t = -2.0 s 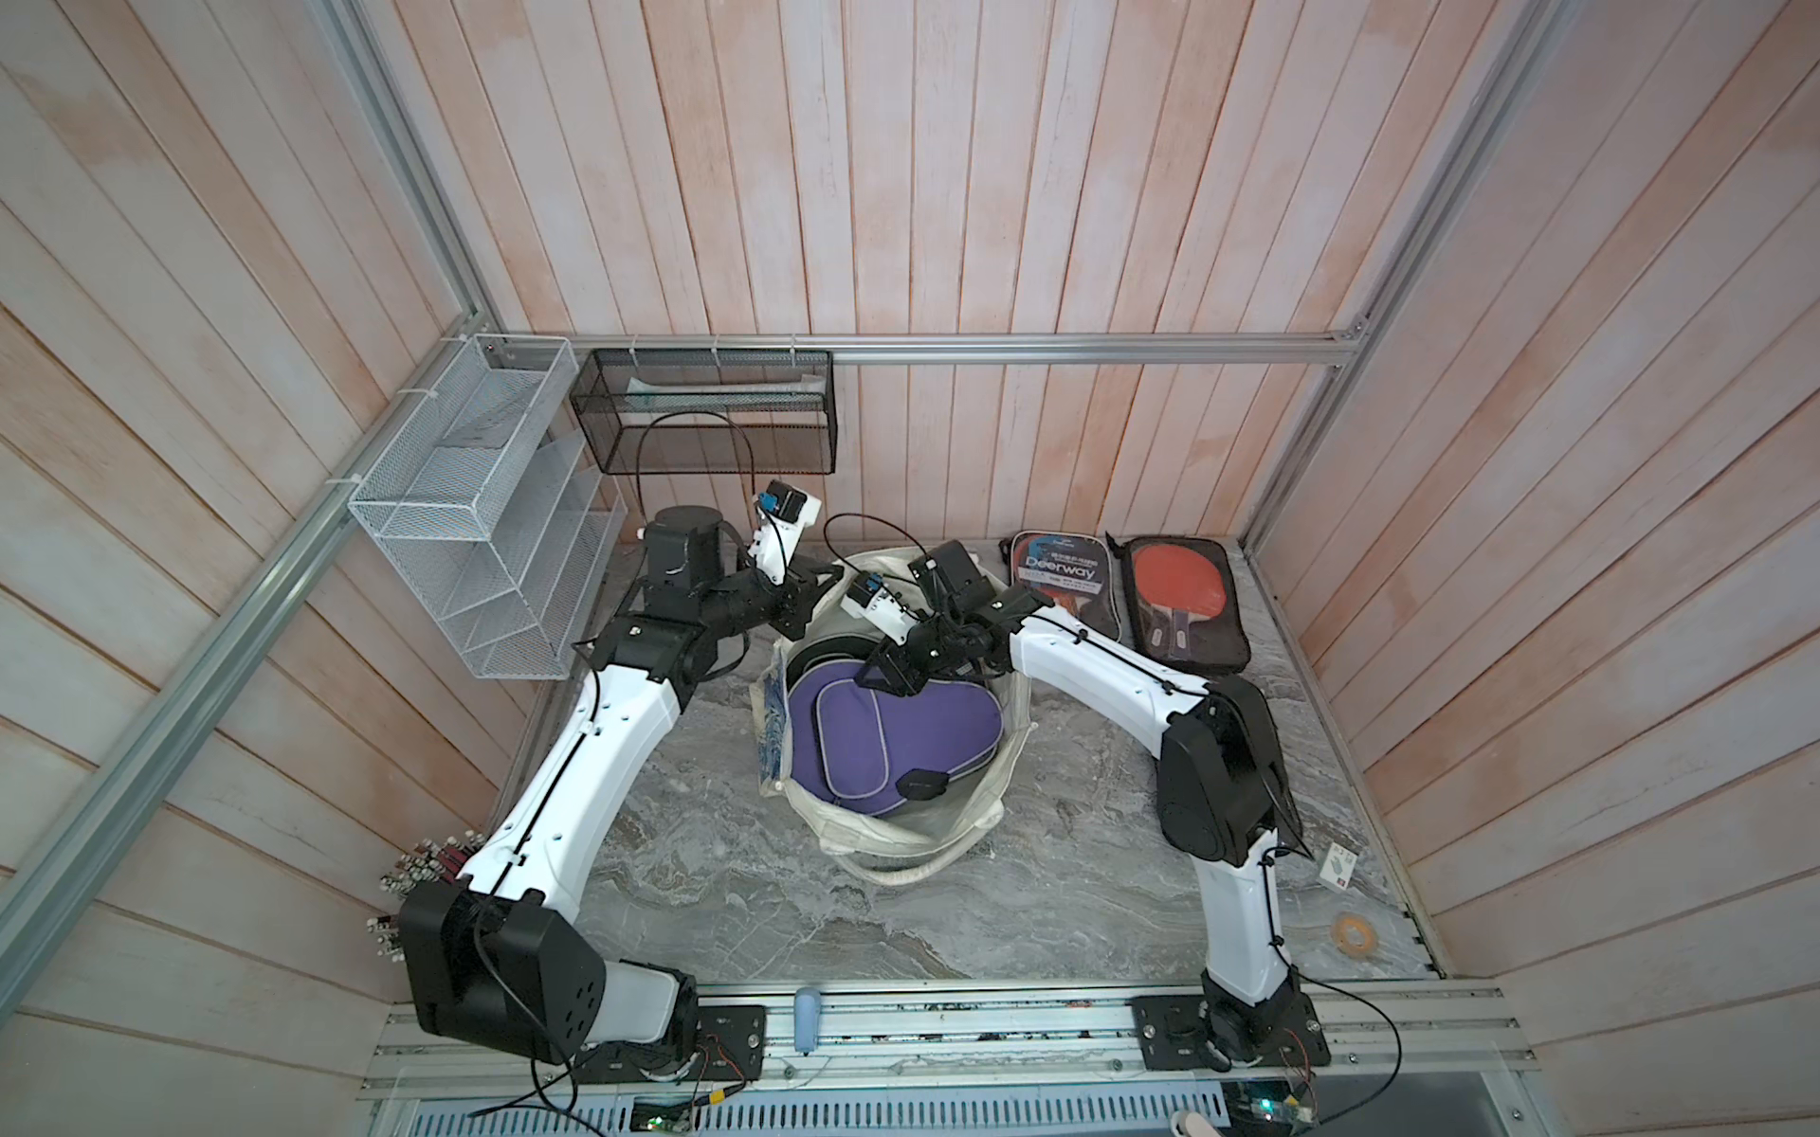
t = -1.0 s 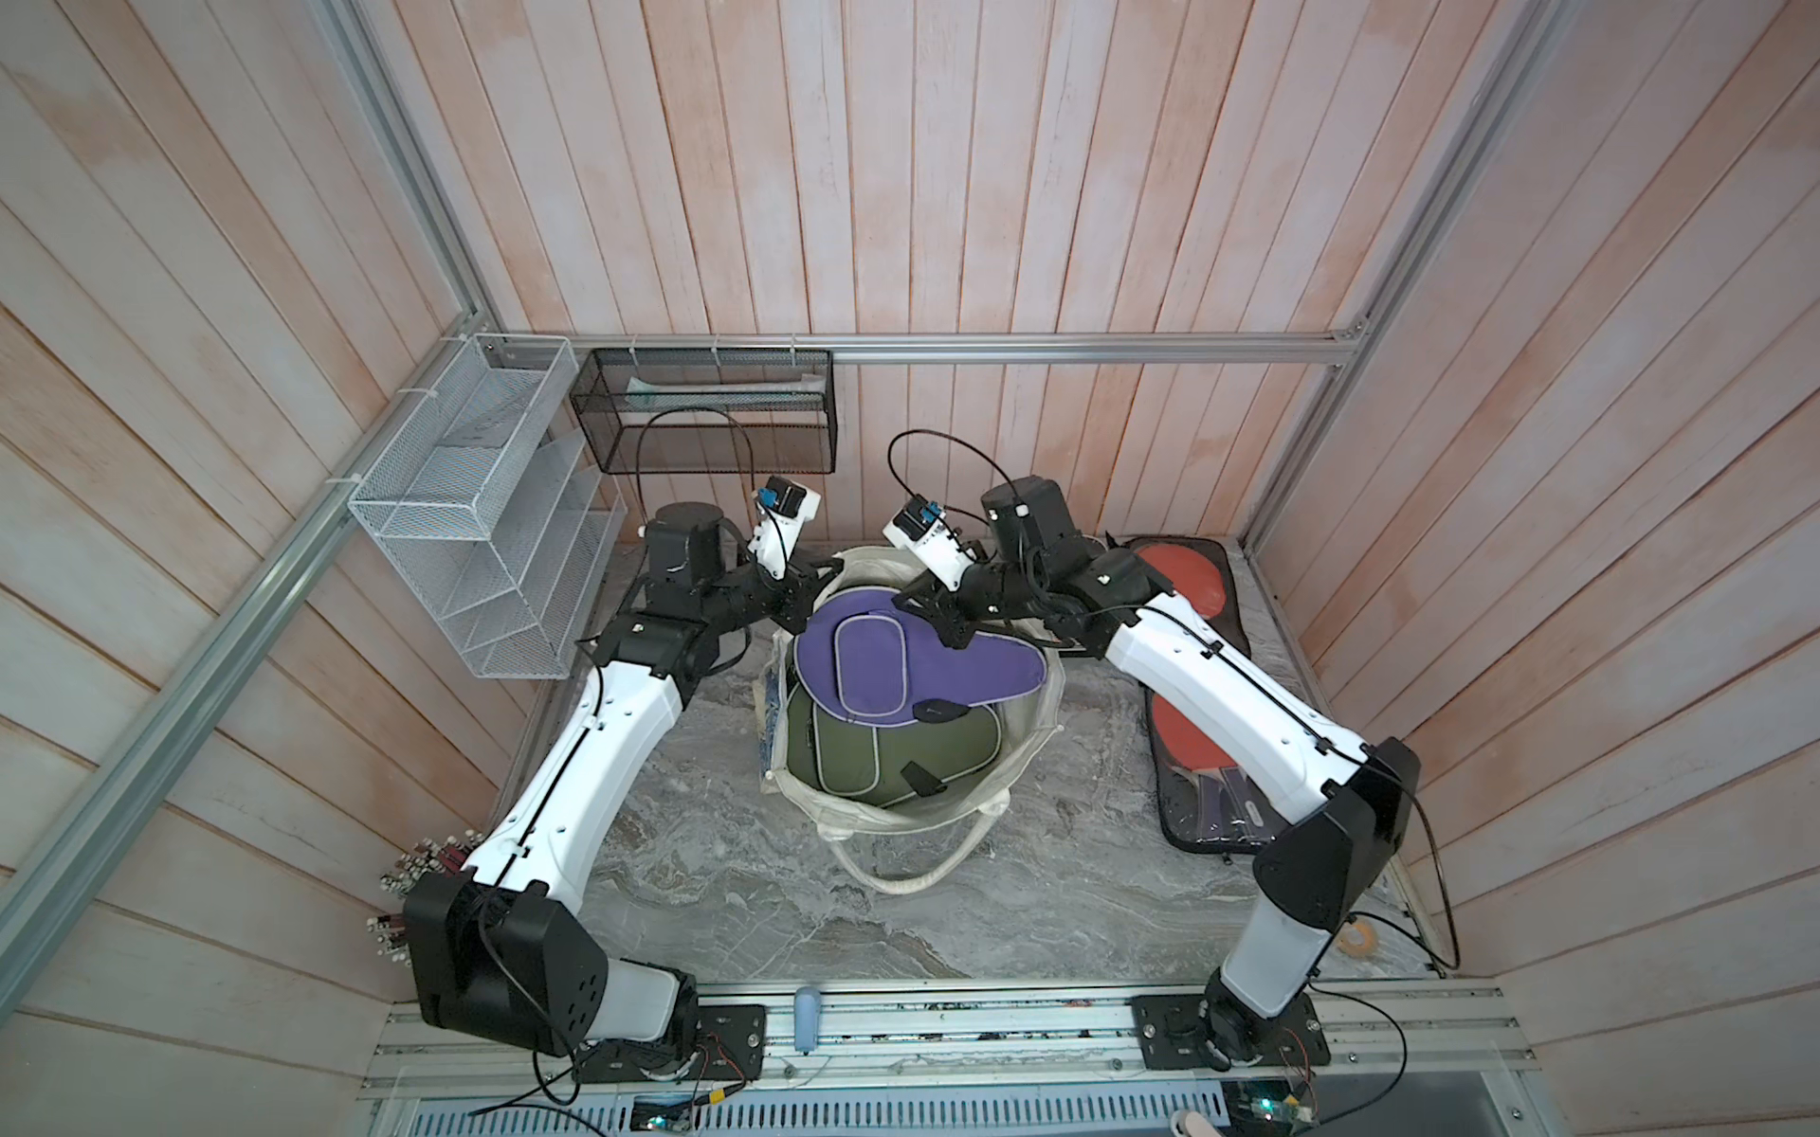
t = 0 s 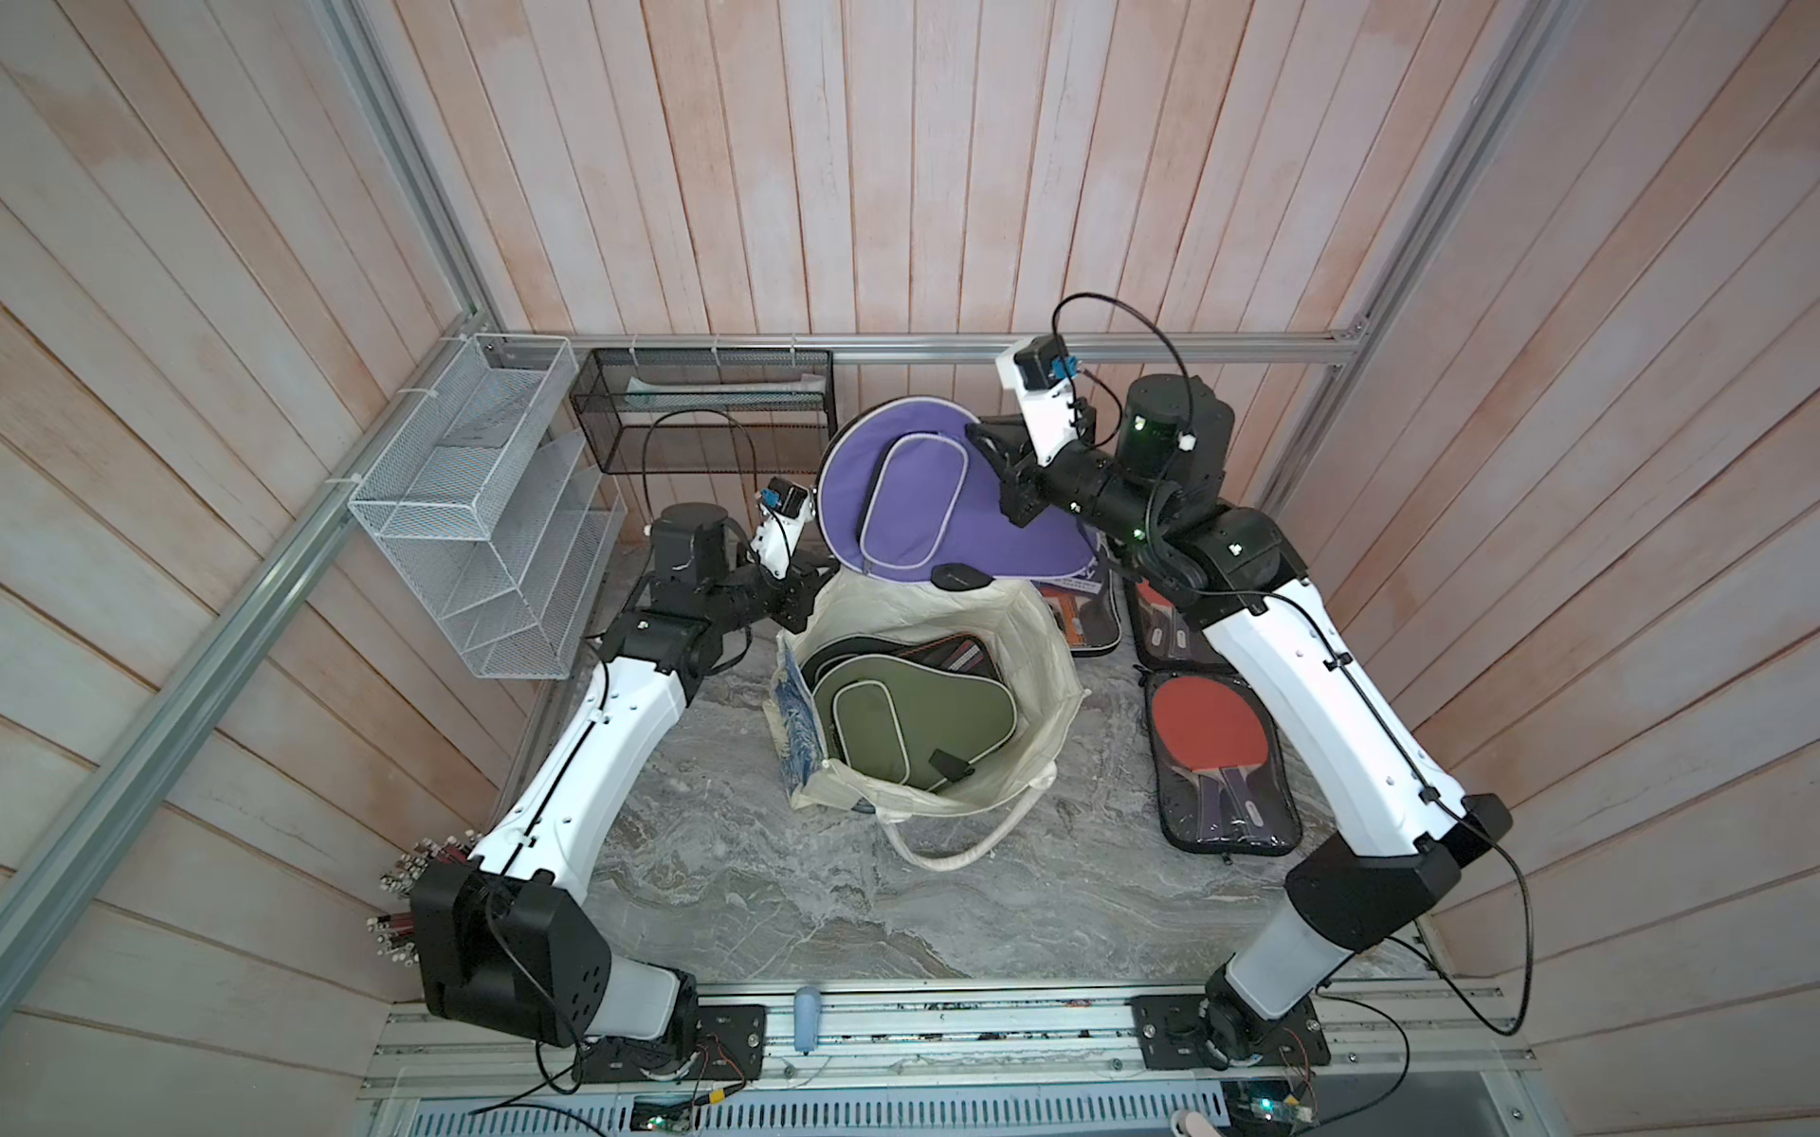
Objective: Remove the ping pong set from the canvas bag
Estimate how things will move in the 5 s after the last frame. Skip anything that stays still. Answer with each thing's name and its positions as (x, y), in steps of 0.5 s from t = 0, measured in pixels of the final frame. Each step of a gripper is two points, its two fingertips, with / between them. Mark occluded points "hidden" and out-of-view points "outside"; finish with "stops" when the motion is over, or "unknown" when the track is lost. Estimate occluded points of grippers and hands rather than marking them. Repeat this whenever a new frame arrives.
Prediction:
cream canvas bag: (924, 696) (904, 684) (873, 674) stops
purple paddle case: (941, 497) (1061, 471) (1090, 623) (1082, 741) (1079, 763) stops
olive green paddle case: (907, 719) (893, 713) (864, 708) stops
red and black ping pong set with orange balls: (910, 702) (891, 693) (862, 688) stops
black paddle case with white piping: (887, 696) (874, 696) (845, 688) stops
robot's left gripper: (835, 563)/(838, 565) (785, 560)/(789, 562) (766, 555)/(769, 557) (773, 559)/(777, 560) (783, 560)/(786, 562) stops
robot's right gripper: (970, 428)/(974, 424) (1122, 412)/(1127, 411) (1132, 601)/(1136, 602) (1125, 694)/(1129, 696) (1145, 733)/(1149, 736) (1142, 735)/(1146, 737) (1125, 696)/(1176, 724) (1043, 534)/(1114, 519) (845, 641)/(872, 585) (832, 677)/(853, 647) (837, 664)/(858, 641)

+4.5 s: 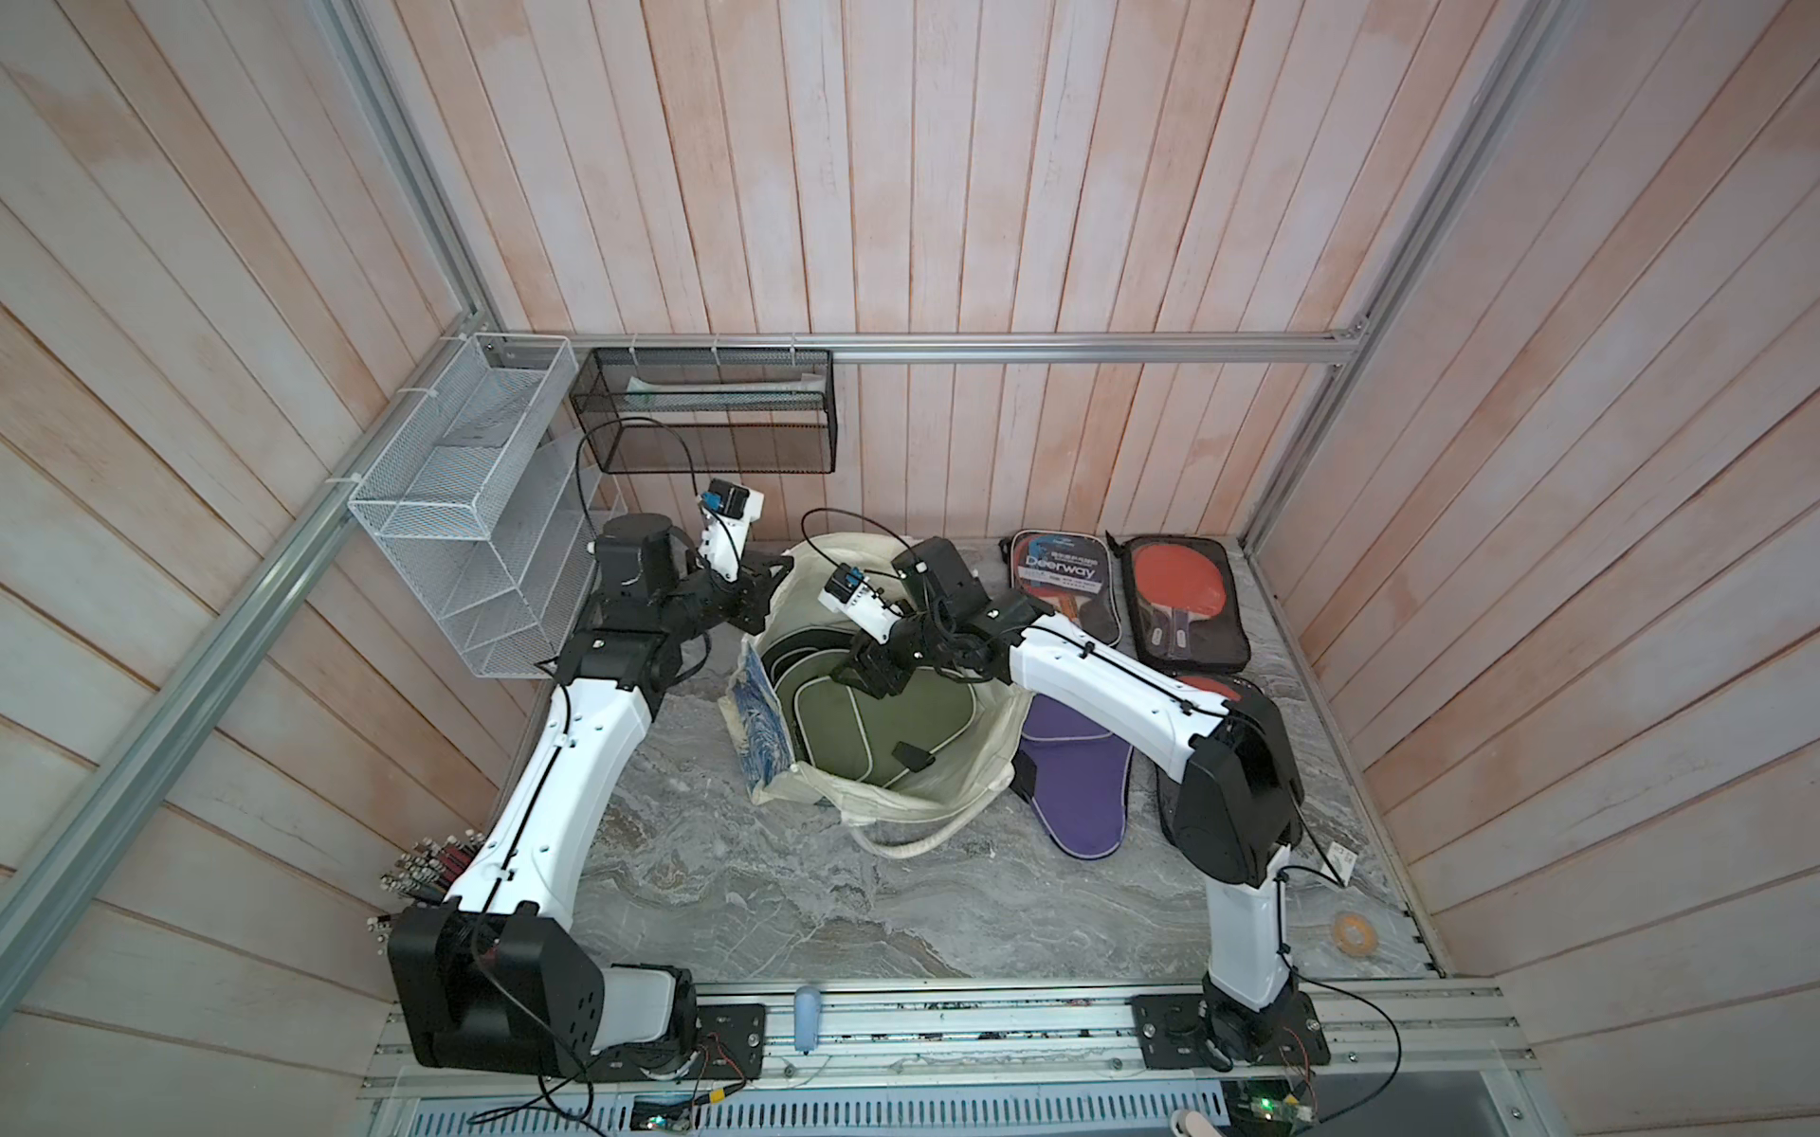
cream canvas bag: (876, 679) (873, 679) (871, 679) (873, 679) (873, 677) (845, 668) (818, 668) (796, 668) stops
olive green paddle case: (867, 713) (867, 713) (864, 697) (864, 663) (875, 597) (888, 479) (920, 461) (953, 507) (960, 547) (943, 573) (927, 591)
red and black ping pong set with orange balls: (864, 694) (864, 694) (866, 698) (869, 707) (868, 700) (853, 682) (826, 680) (805, 681) stops
black paddle case with white piping: (845, 688) (845, 688) (845, 688) hidden hidden (822, 684) (795, 681) (771, 678) stops
robot's left gripper: (789, 561)/(792, 563) (790, 562)/(793, 563) (791, 563)/(794, 564) (791, 562)/(794, 564) (767, 552)/(771, 553) (720, 561)/(724, 562) (682, 560)/(686, 560) stops
robot's right gripper: (832, 677)/(853, 647) (837, 664)/(858, 641) (843, 660)/(844, 659) (850, 633)/(851, 631) (877, 545)/(879, 543) (936, 412)/(938, 410) (988, 386)/(990, 385) (1014, 442)/(1016, 443) (993, 497)/(995, 497) (977, 535)/(978, 536) (978, 567)/(979, 568)

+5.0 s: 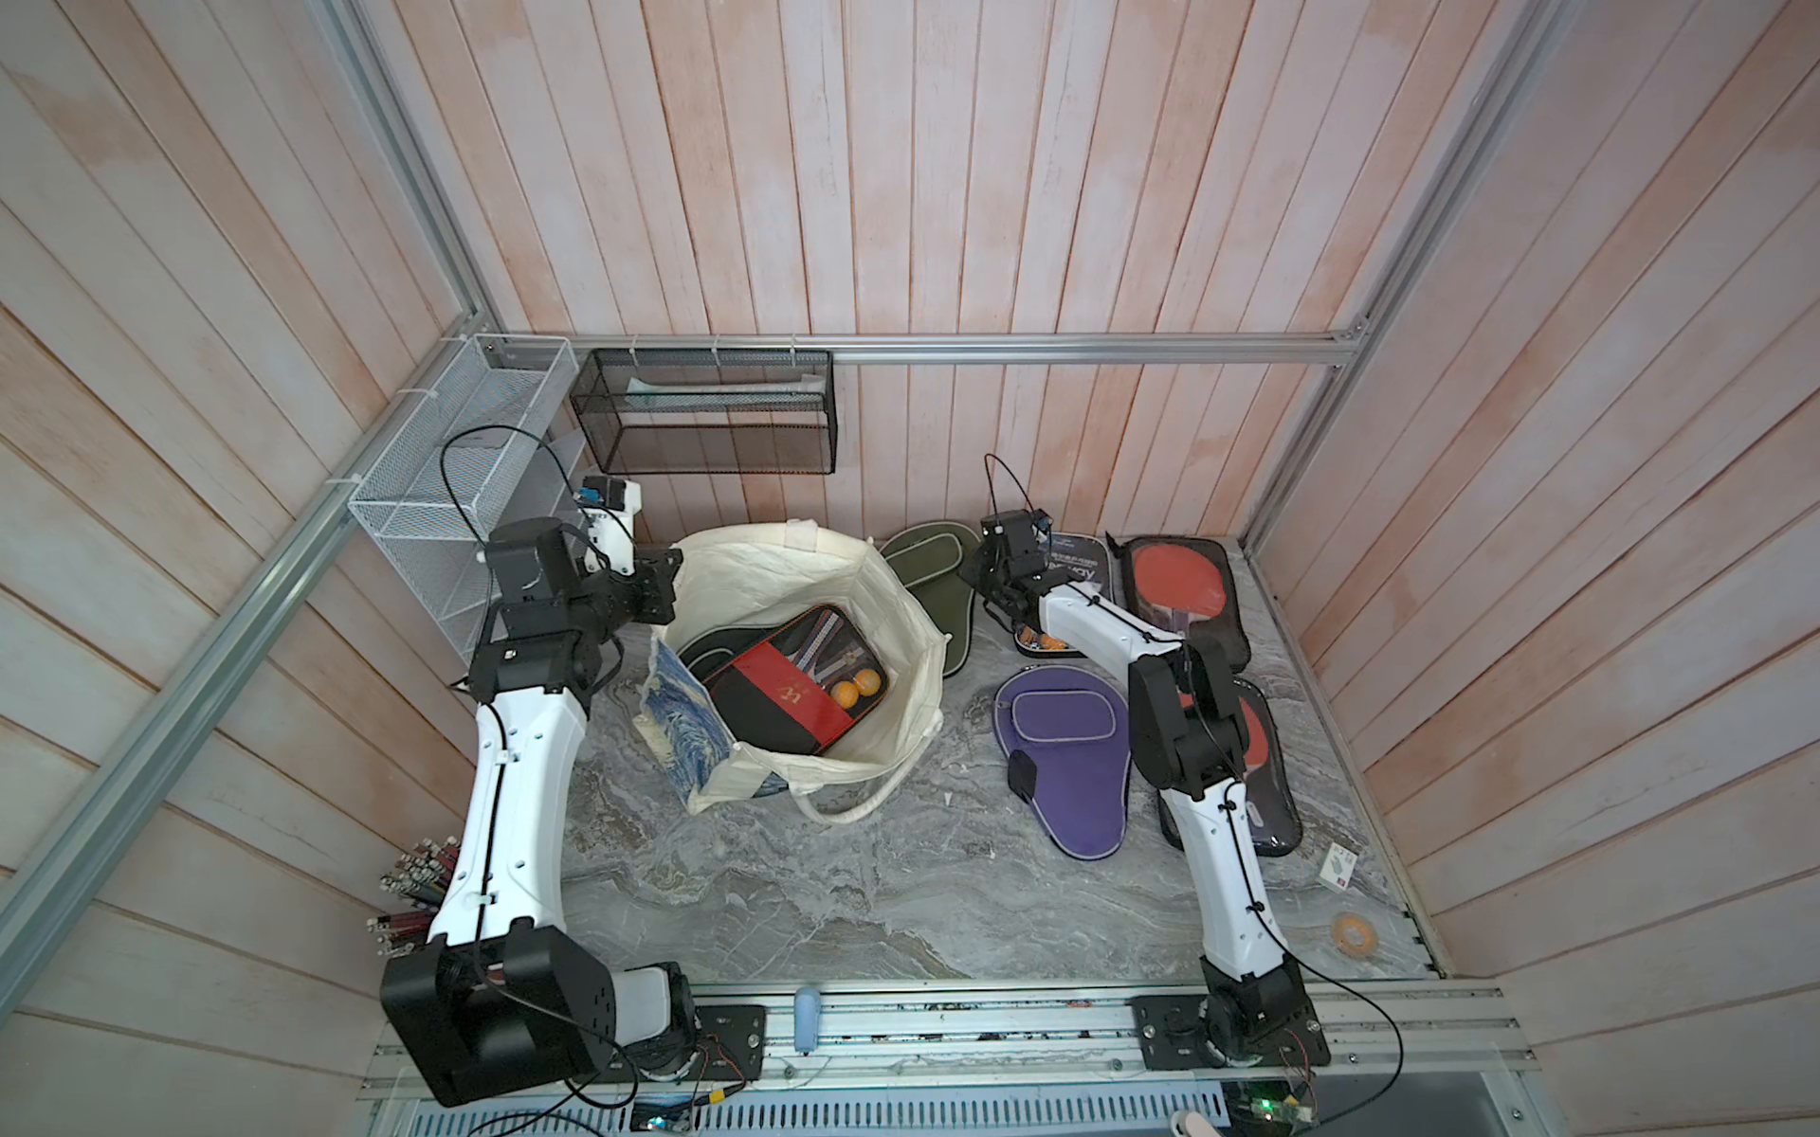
black paddle case with white piping: (762, 677) (762, 677) (762, 677) (762, 677) (762, 677) (762, 677) (767, 675) (777, 674) (789, 674) stops
robot's left gripper: (676, 555)/(680, 555) (679, 555)/(682, 555) (680, 555)/(684, 555) (682, 554)/(686, 554) (683, 554)/(687, 554) (684, 554)/(688, 554) (688, 553)/(691, 554) (716, 550)/(719, 551) (740, 552)/(743, 553) (743, 551)/(746, 552) (760, 556)/(763, 557)
robot's right gripper: (978, 567)/(979, 568) (984, 579)/(985, 580) (989, 577)/(990, 578) (1006, 575)/(1008, 576) (1000, 576)/(1004, 579) (992, 565)/(1015, 581) (959, 468)/(1018, 463) (807, 654)/(826, 578) (774, 683)/(792, 620) (770, 707)/(786, 646) (780, 696)/(796, 633)

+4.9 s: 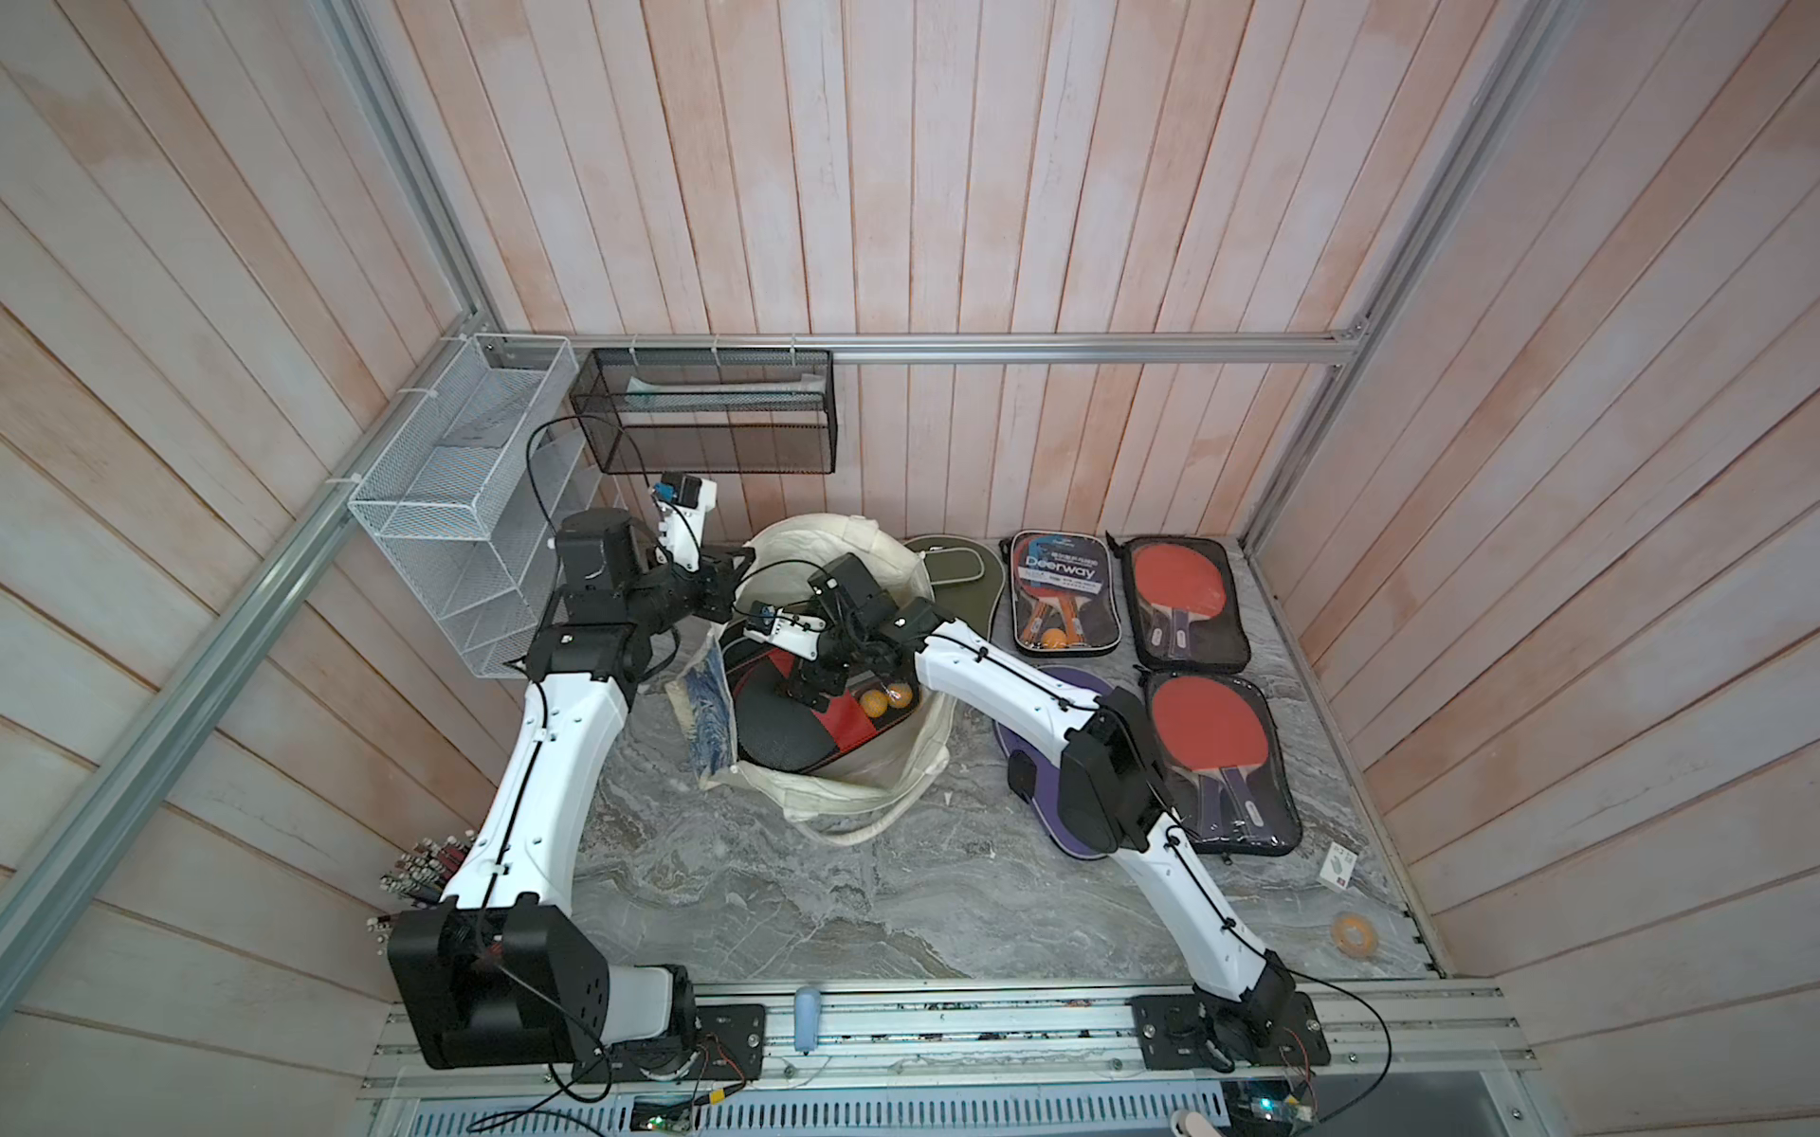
red and black ping pong set with orange balls: (825, 696) (836, 708) (845, 716) (845, 716) (847, 716) (851, 715) (853, 715) (844, 721) (842, 711) (833, 645) (830, 623)
robot's right gripper: (778, 694)/(796, 631) (785, 700)/(797, 640) (807, 673)/(809, 660) (811, 657)/(811, 656) (807, 682)/(813, 622) (819, 705)/(822, 639) (822, 701)/(824, 655) (823, 674)/(823, 671) (825, 657)/(825, 654) (821, 595)/(822, 592) (822, 566)/(823, 563)

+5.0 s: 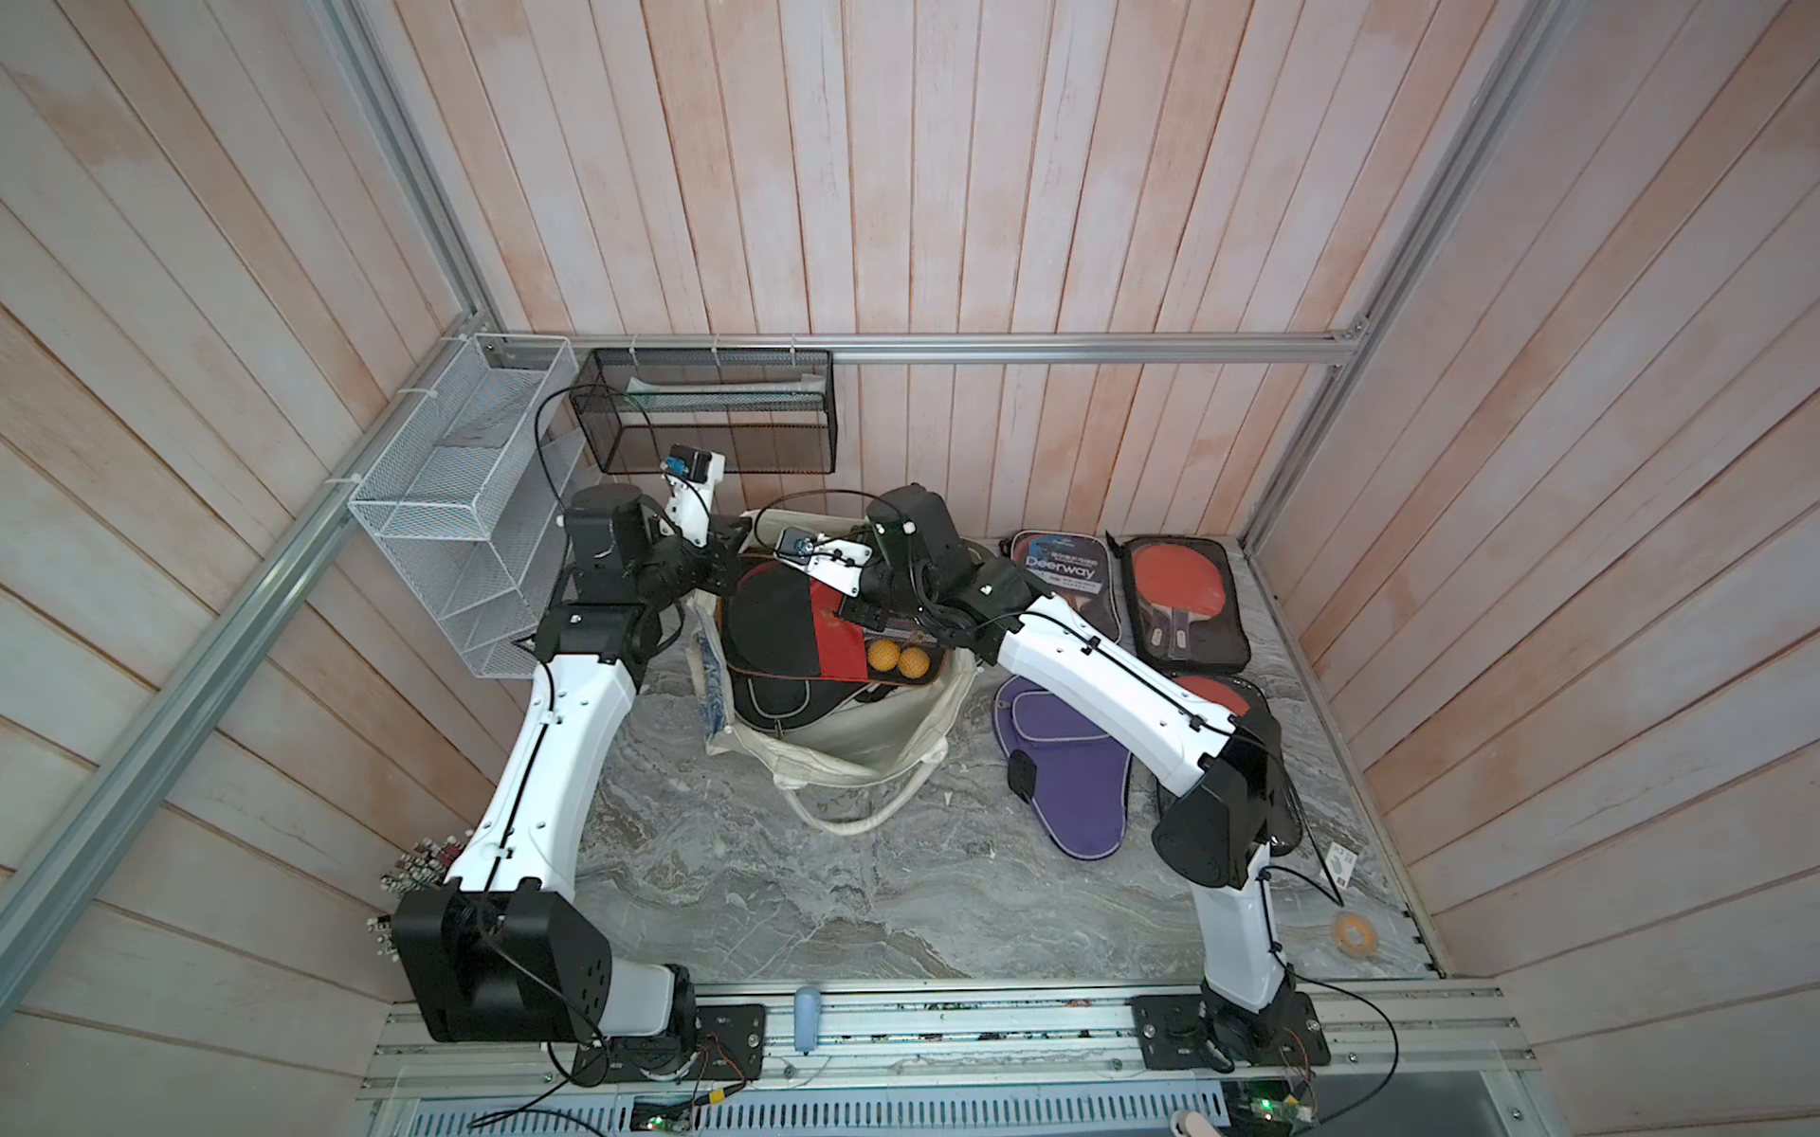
cream canvas bag: (833, 657) (824, 651) (813, 648) (778, 638) (760, 634) (757, 636) (756, 637) (756, 637) (756, 637) (759, 639) (771, 646)
red and black ping pong set with orange balls: (830, 623) (832, 586) (828, 520) (891, 478) (967, 511) (1010, 667) (984, 722) (946, 753) (932, 766) stops
black paddle case with white piping: (810, 665) (793, 657) (782, 651) (753, 651) stops
robot's left gripper: (746, 522)/(750, 523) (733, 519)/(737, 520) (713, 529)/(717, 530) (655, 541)/(659, 542) (622, 547)/(626, 547) (625, 543)/(629, 543) (629, 545)/(633, 545) (632, 545)/(636, 545) (634, 544)/(638, 544) (641, 543)/(644, 543) (658, 544)/(662, 544)
robot's right gripper: (822, 566)/(823, 563) (823, 562)/(824, 559) (850, 474)/(852, 471) (896, 427)/(898, 425) (1012, 469)/(1015, 467) (1035, 638)/(1038, 637) (1012, 673)/(1015, 673) (988, 716)/(990, 717) (978, 732)/(981, 732) (975, 736)/(989, 738) (940, 692)/(1007, 676)

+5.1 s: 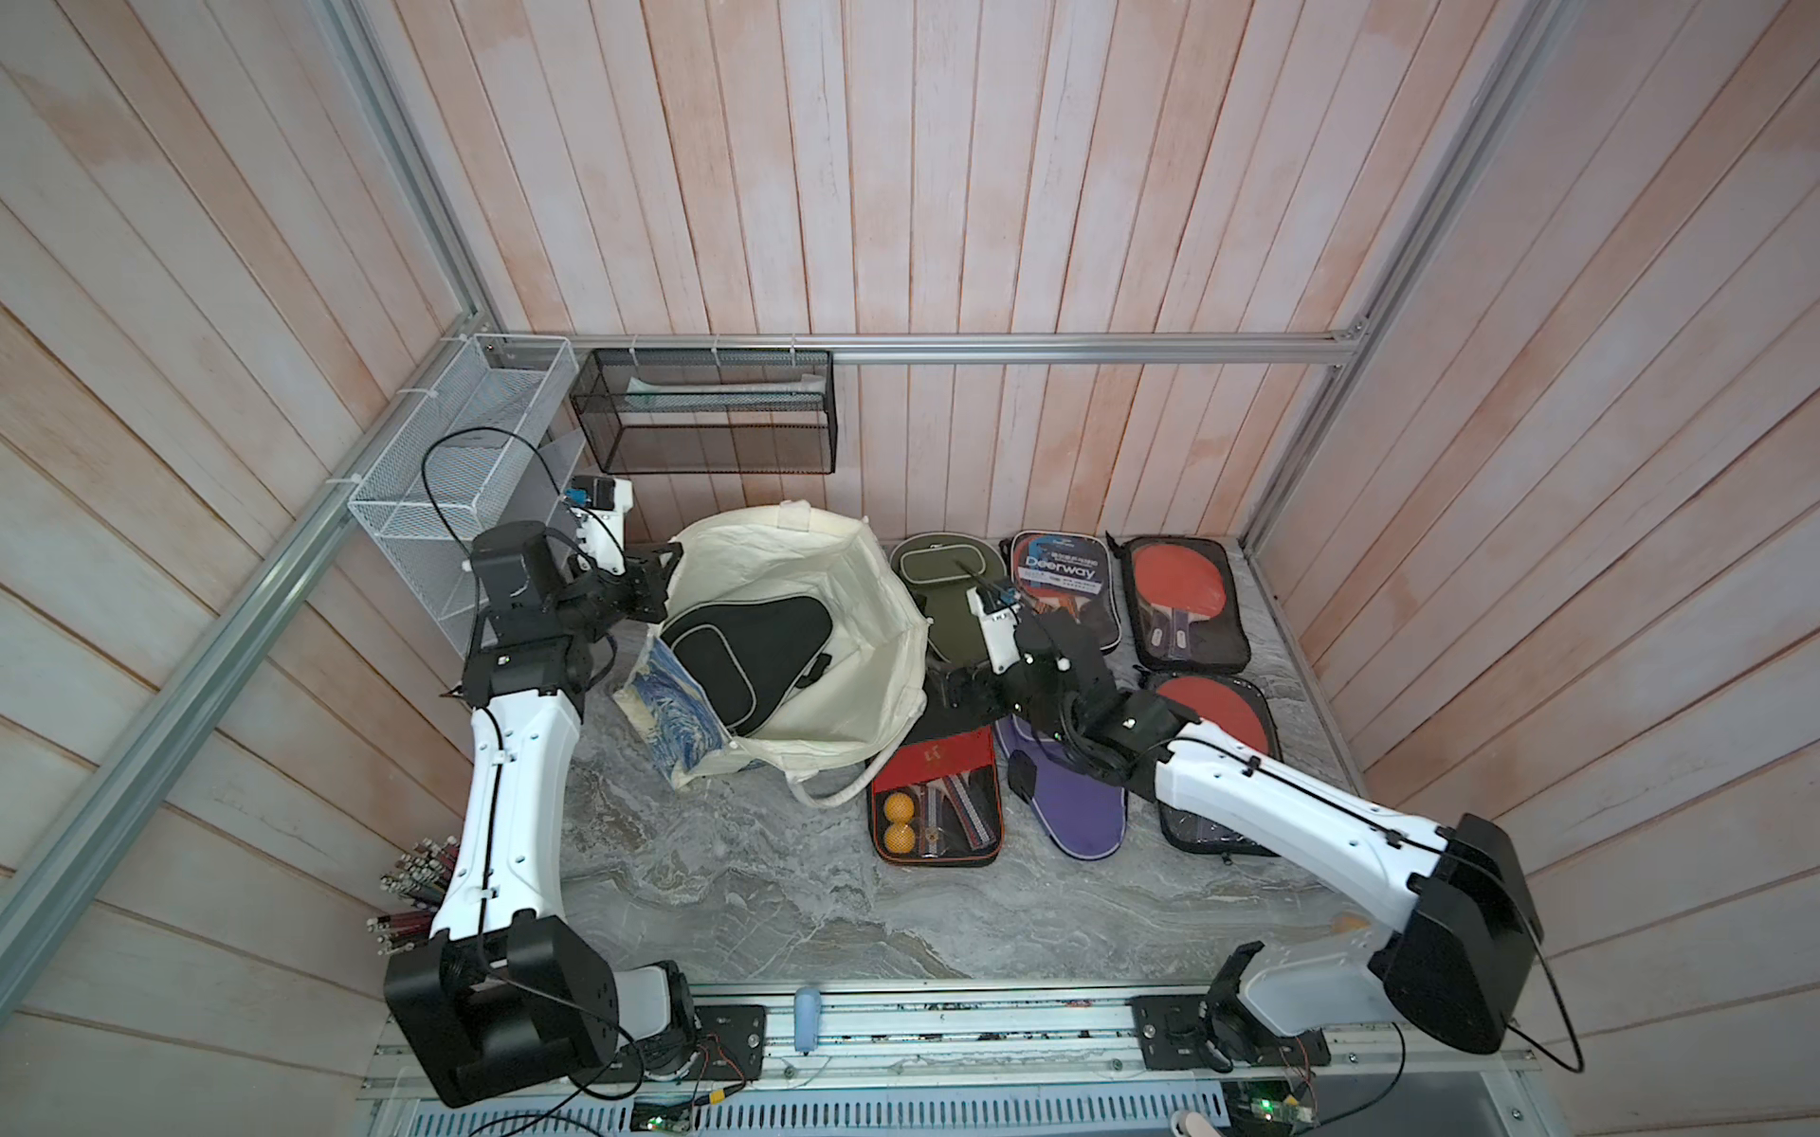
cream canvas bag: (773, 648) (788, 657) (799, 668) (805, 668) (809, 662) (810, 659) (807, 651) (796, 625) (784, 599) (766, 576) (761, 565)
black paddle case with white piping: (745, 659) (759, 657) (768, 645) (773, 640) (777, 653) (779, 661) (781, 646) (785, 606) (790, 565) (838, 555) (853, 565)
robot's left gripper: (677, 548)/(680, 549) (706, 552)/(709, 553) (729, 553)/(732, 555) (740, 554)/(742, 556) (744, 557)/(746, 558) (745, 559)/(748, 561) (745, 557)/(747, 559) (719, 535)/(721, 536) (684, 505)/(688, 505) (668, 469)/(672, 469) (669, 446)/(673, 446)
robot's right gripper: (931, 667)/(997, 639) (794, 683)/(817, 624) (745, 663)/(768, 613) (749, 637)/(783, 584) (755, 647)/(774, 601) (771, 626)/(771, 624) (781, 607)/(782, 604) (784, 576)/(785, 573) (815, 533)/(817, 530) (884, 511)/(886, 508) (893, 531)/(895, 529)

